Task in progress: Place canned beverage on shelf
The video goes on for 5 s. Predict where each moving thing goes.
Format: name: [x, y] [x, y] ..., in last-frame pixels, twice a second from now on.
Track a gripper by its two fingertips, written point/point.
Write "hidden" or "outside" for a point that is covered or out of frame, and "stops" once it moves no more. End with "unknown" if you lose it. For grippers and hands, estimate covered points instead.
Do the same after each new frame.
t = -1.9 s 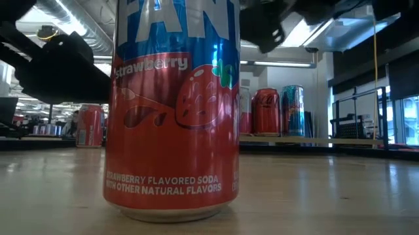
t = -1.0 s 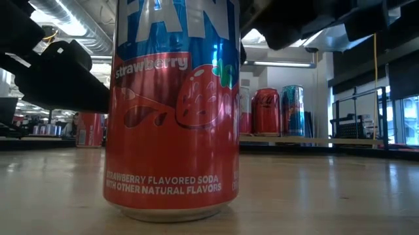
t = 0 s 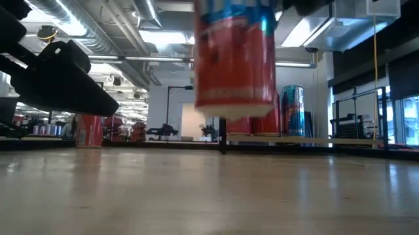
red strawberry Fanta can: [235, 40] [286, 50] [302, 76] [314, 94] [321, 99] [320, 93] [317, 93] [309, 111] [305, 125] stops
robot's left gripper: [118, 109]/[33, 48] [118, 109]/[35, 48] [118, 109]/[35, 48] [118, 109]/[35, 49] [118, 109]/[37, 51] [119, 107]/[37, 44] [127, 108]/[59, 50] [127, 109]/[60, 52] [126, 109]/[57, 52] [125, 109]/[53, 50] [124, 110]/[47, 50]
robot's right gripper: outside/[211, 18] [281, 20]/[268, 39] [295, 58]/[290, 67] [307, 80]/[309, 84] [309, 86]/[316, 88] [308, 77]/[313, 84] [312, 62]/[307, 75] [299, 93]/[296, 101] [296, 105]/[292, 111] [293, 60]/[289, 73] [294, 92]/[293, 98]

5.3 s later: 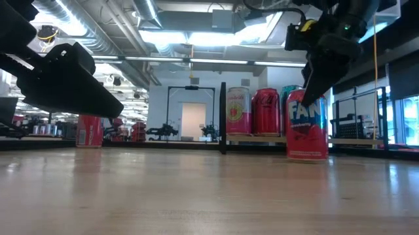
red strawberry Fanta can: [307, 125] [312, 121] [338, 91] [329, 101] [320, 111] [317, 115] stops
robot's left gripper: [122, 111]/[43, 50] [120, 110]/[35, 46] [129, 116]/[36, 61] [160, 120]/[92, 83] [198, 131]/[157, 113] [195, 142]/[147, 129] [196, 142]/[149, 128] [183, 74]/[170, 58] [143, 68]/[155, 67] [113, 84]/[130, 92] [87, 91]/[108, 101]
robot's right gripper: [302, 106]/[299, 107] [304, 109]/[300, 109] [331, 81]/[330, 80] [321, 89]/[322, 89] [313, 105]/[316, 106] [306, 108]/[310, 109] [307, 91]/[312, 94] [288, 19]/[283, 36] [288, 44]/[274, 58] [292, 47]/[269, 58] [292, 49]/[269, 60]

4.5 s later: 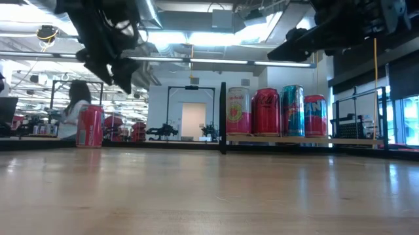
red strawberry Fanta can: [90, 126] [90, 126] [90, 126] [89, 126] [107, 126] [156, 88] [200, 81] [225, 104] [220, 110] stops
robot's left gripper: [113, 84]/[130, 92] [87, 91]/[108, 101] [81, 101]/[103, 108] [78, 111]/[100, 118] [91, 112]/[103, 116] [158, 81]/[157, 74] [203, 63]/[191, 52] [233, 80]/[214, 73] [233, 50]/[209, 42] [153, 84]/[124, 79] [133, 117]/[104, 115]
robot's right gripper: [292, 47]/[269, 58] [292, 49]/[269, 60] [292, 49]/[269, 60] [292, 49]/[269, 60] [292, 48]/[269, 60] [294, 46]/[270, 60] [306, 38]/[275, 58] [307, 41]/[277, 61] [301, 32]/[272, 55] [265, 19]/[238, 48] [229, 30]/[207, 58]

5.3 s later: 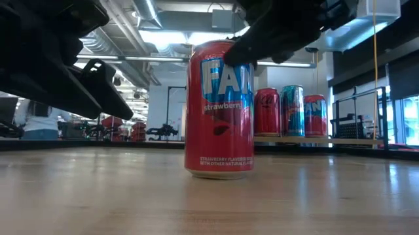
red strawberry Fanta can: [220, 110] [231, 101] [267, 102] [304, 102] [325, 105] [324, 113] stops
robot's left gripper: [133, 116]/[105, 114] [131, 119]/[102, 116] [127, 122]/[93, 117] [128, 121]/[95, 117] [128, 121]/[95, 117] [128, 121]/[94, 117] [129, 120]/[94, 116] [162, 96]/[151, 87] [177, 70]/[176, 67] [141, 68]/[140, 67] [117, 73]/[117, 73]
robot's right gripper: [227, 62]/[205, 84] [228, 60]/[211, 76] [293, 60]/[280, 69] [318, 80]/[319, 83] [316, 91]/[324, 93] [313, 99]/[320, 102] [310, 88]/[322, 94] [291, 40]/[292, 52] [289, 49]/[288, 52] [300, 63]/[300, 63] [323, 70]/[323, 70]

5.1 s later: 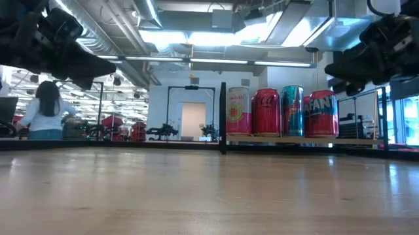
robot's left gripper: [116, 69]/[116, 68] [104, 53]/[104, 52] [104, 50]/[104, 49] stops
robot's right gripper: [326, 70]/[325, 71] [333, 67]/[332, 67] [333, 66]/[333, 67] [342, 49]/[342, 50] [357, 45]/[356, 46] stops

